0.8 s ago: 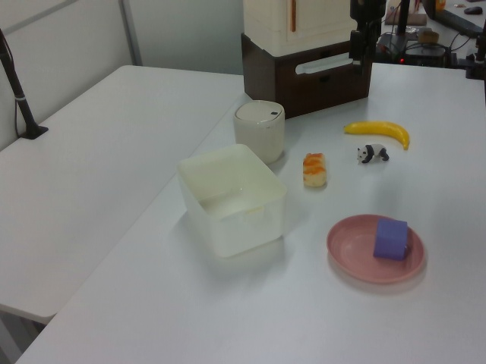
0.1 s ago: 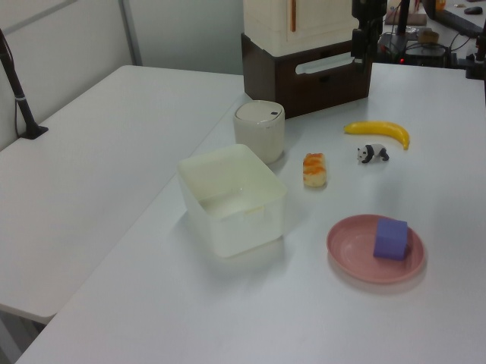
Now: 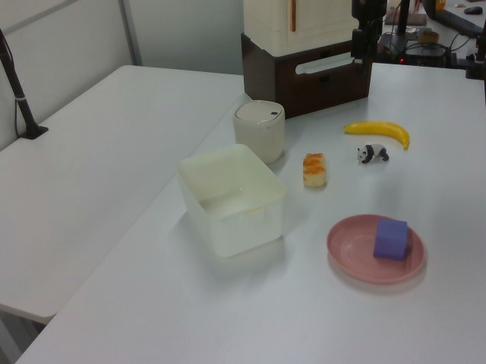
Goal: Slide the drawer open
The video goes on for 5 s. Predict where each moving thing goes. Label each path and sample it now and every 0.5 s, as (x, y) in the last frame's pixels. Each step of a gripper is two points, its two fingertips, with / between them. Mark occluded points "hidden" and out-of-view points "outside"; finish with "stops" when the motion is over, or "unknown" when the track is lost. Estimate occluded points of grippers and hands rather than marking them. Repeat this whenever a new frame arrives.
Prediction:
gripper: (371, 56)/(360, 71) (372, 56)/(360, 71) (370, 55)/(363, 70) (368, 58)/(371, 73) (362, 61)/(381, 73) (347, 69)/(364, 89) (335, 67)/(347, 91) (328, 61)/(337, 84) (329, 60)/(337, 79) (328, 63)/(334, 74) (330, 65)/(331, 69)

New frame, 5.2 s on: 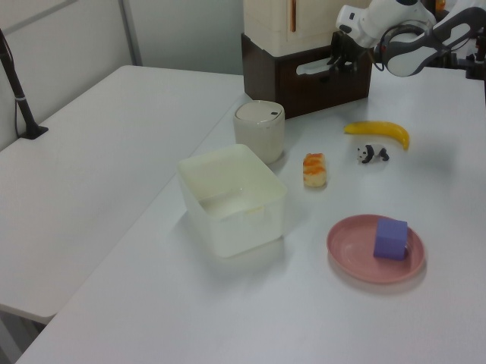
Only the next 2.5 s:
dark brown drawer with white handle: (323, 64) (329, 68) (337, 73) stops
gripper: (330, 65)/(332, 69) (337, 69)/(339, 73) (351, 76)/(353, 80) (352, 76)/(359, 87) (345, 80)/(357, 105) (356, 86)/(358, 105)

